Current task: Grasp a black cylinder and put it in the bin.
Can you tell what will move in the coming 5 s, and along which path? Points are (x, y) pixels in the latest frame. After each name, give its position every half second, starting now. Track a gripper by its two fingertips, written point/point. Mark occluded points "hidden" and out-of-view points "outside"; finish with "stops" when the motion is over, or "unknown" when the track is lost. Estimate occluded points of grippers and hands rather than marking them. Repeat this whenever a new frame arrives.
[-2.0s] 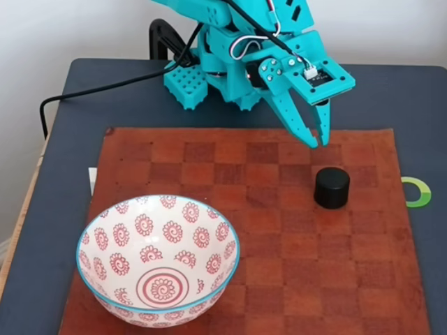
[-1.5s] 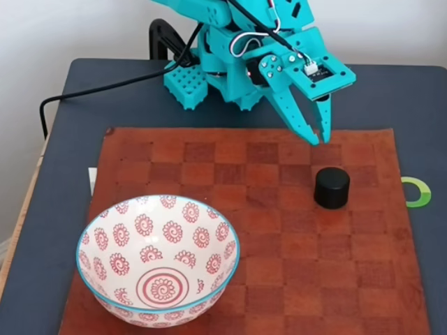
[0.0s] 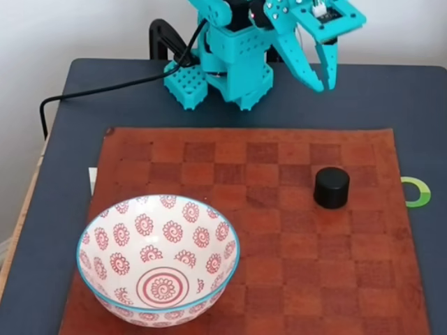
black cylinder: (332, 188) (332, 188) (332, 188) (332, 188) (334, 187) (334, 180) (325, 156) (285, 163) (225, 196) (165, 229) (161, 278)
gripper: (326, 92)/(325, 92) (340, 127)/(340, 127) (356, 161)/(329, 169) (355, 182)/(312, 192) (354, 183)/(327, 190) (352, 183)/(332, 188) (343, 150)/(321, 154) (303, 150)/(278, 154) (212, 164)/(185, 165) (191, 233)/(165, 235) (192, 247)/(149, 250)

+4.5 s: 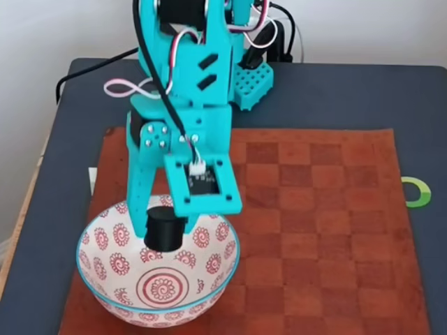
black cylinder: (165, 229) (161, 278) (160, 281) (158, 284) stops
gripper: (191, 233)/(165, 235) (192, 247)/(149, 250) (198, 242)/(185, 243) (223, 170)/(223, 170) (288, 61)/(288, 61) (319, 33)/(319, 33) (318, 98)/(318, 98) (319, 127)/(319, 127) (321, 145)/(321, 145) (313, 148)/(313, 148) (310, 149)/(310, 149)

